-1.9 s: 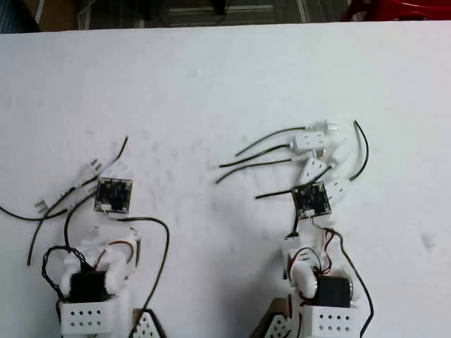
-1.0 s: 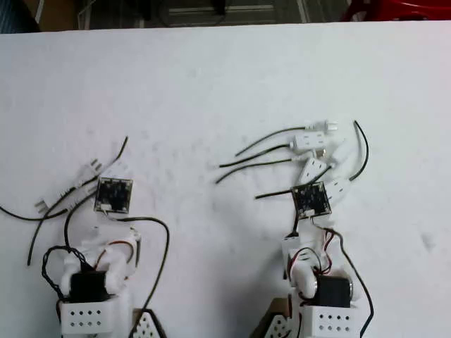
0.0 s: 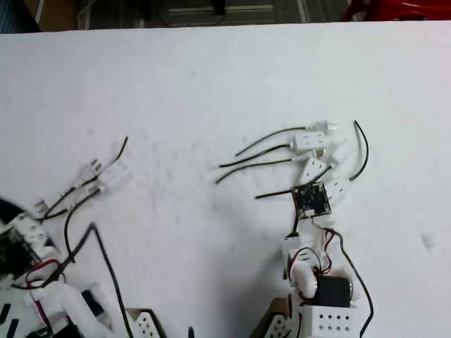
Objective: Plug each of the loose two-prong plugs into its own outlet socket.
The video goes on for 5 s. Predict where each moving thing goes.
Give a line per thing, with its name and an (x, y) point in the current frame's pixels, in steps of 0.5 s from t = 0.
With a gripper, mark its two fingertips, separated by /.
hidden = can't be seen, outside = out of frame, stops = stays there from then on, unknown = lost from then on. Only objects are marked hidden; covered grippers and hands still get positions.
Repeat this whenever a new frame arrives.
white outlet socket with black cord: (113, 177) (113, 177) (113, 177) (113, 177) hidden hidden (165, 170) stops
white two-prong plug with black cord: (86, 175) (86, 175) (86, 175) (86, 175) (86, 175) (86, 175) (86, 175) (86, 175) (86, 175) (87, 169) (87, 161)
left gripper: (1, 199)/(0, 203) (42, 192)/(33, 187) (83, 185)/(65, 172) (117, 180)/(93, 160) (121, 181)/(100, 165) (129, 170)/(110, 158) (167, 170)/(148, 161) (187, 170)/(156, 161) (112, 145)/(81, 139) (94, 144)/(68, 138) (95, 149)/(77, 143)

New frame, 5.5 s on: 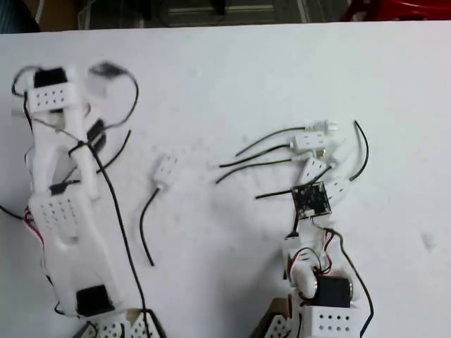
white two-prong plug with black cord: (88, 153) (112, 142) (142, 125) (163, 124) (175, 137) (187, 150) (191, 154) (189, 153) (188, 153) (192, 151) (197, 146)
left gripper: (96, 154)/(85, 148) (118, 144)/(107, 140) (152, 124)/(134, 125) (176, 121)/(155, 123) (190, 133)/(168, 133) (204, 146)/(182, 143) (208, 150)/(186, 146) (205, 149)/(185, 144) (204, 148)/(183, 143) (205, 147)/(187, 144) (206, 146)/(188, 144)
right gripper: (304, 238)/(311, 237) (304, 238)/(311, 237) (304, 238)/(311, 237) (298, 228)/(305, 226) (287, 211)/(294, 208) (276, 194)/(283, 190) (255, 174)/(261, 169) (225, 152)/(232, 147) (193, 143)/(199, 138) (192, 138)/(198, 133) (211, 116)/(217, 110)

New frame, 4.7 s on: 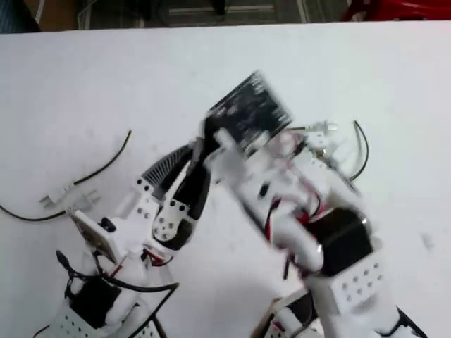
white two-prong plug with black cord: (195, 149) (198, 144) (200, 143) (186, 133) (173, 113) (157, 116) (156, 134) (165, 148) (161, 144) (162, 145) (166, 153)
left gripper: (206, 147)/(190, 144) (206, 146)/(187, 144) (207, 146)/(188, 145) (192, 137)/(174, 136) (181, 113)/(165, 115) (165, 116)/(152, 115) (163, 136)/(150, 132) (172, 150)/(158, 146) (168, 146)/(154, 142) (169, 148)/(156, 143) (173, 156)/(160, 151)
right gripper: (204, 123)/(209, 118) (216, 111)/(223, 106) (217, 118)/(224, 113) (288, 130)/(296, 127) (323, 174)/(331, 173) (321, 213)/(329, 214) (318, 227)/(326, 229) stops

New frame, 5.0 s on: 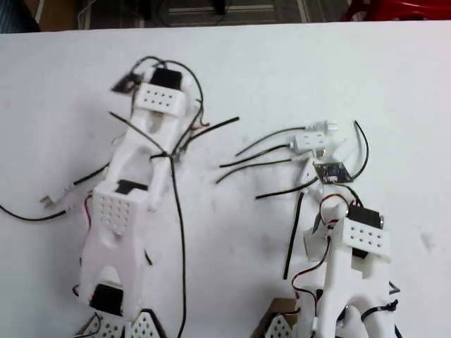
white outlet socket with black cord: (165, 171) (165, 172) (163, 173) (162, 174) (153, 155) (144, 131) (147, 115) (157, 92) (160, 87) stops
white two-prong plug with black cord: (166, 153) (168, 156) (166, 158) (165, 160) hidden hidden hidden (159, 70) (160, 71) (162, 71) (164, 71)
left gripper: (173, 156)/(160, 151) (175, 159)/(161, 154) (175, 166)/(157, 159) (174, 173)/(152, 164) (165, 156)/(144, 147) (154, 133)/(134, 124) (158, 111)/(137, 106) (171, 74)/(145, 79) (143, 83)/(114, 88) (103, 103)/(74, 106) (64, 123)/(34, 124)
right gripper: (317, 230)/(325, 232) (317, 230)/(325, 232) (317, 230)/(325, 232) (317, 230)/(325, 232) (317, 230)/(325, 232) (317, 230)/(325, 232) (317, 230)/(325, 232) (317, 230)/(325, 232) (321, 214)/(330, 215) (326, 193)/(336, 195) (331, 173)/(342, 175)

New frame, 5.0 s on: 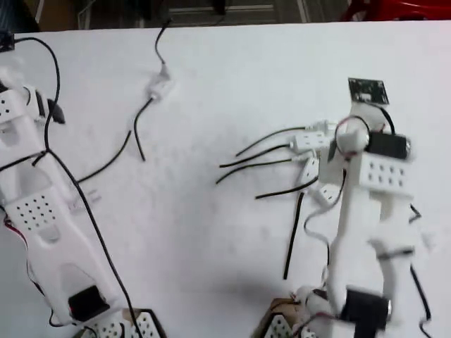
white outlet socket with black cord: (342, 153) (341, 151) (340, 148) (340, 148) (354, 125) (310, 123) (213, 189) (190, 211) (202, 205) (218, 193) (223, 192)
left gripper: (64, 123)/(34, 124) (71, 127)/(40, 126) (76, 123)/(45, 123) (76, 120)/(46, 120) (87, 121)/(56, 121) (73, 135)/(41, 135) (91, 184)/(58, 186) (108, 205)/(76, 212) stops
right gripper: (331, 173)/(342, 175) (329, 152)/(352, 157) (333, 144)/(353, 150) (333, 144)/(349, 149) (346, 120)/(362, 125) (302, 120)/(319, 120) (205, 193)/(219, 182) (183, 216)/(196, 204) (195, 207)/(210, 195) (213, 184)/(230, 173) (218, 179)/(236, 169)

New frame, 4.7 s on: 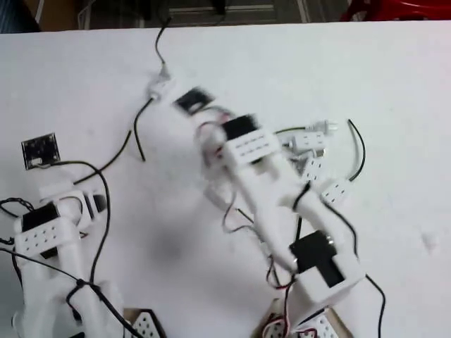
white outlet socket with black cord: (219, 194) (226, 190) (230, 187) (222, 185) (225, 169) (182, 171) (152, 178) stops
left gripper: (106, 202)/(75, 210) (106, 202)/(75, 210) (106, 202)/(75, 210) (106, 202)/(75, 210) (106, 202)/(75, 210) (106, 202)/(75, 210) (103, 203)/(72, 211) (85, 218)/(60, 214) (67, 239)/(48, 219) (75, 242)/(56, 221) (88, 227)/(68, 204)
right gripper: (214, 177)/(232, 168) (220, 181)/(238, 171) (223, 183)/(241, 173) (215, 183)/(231, 174) (216, 165)/(234, 161) (173, 166)/(191, 167) (140, 166)/(162, 167) (179, 153)/(202, 153) (234, 145)/(256, 143) stops

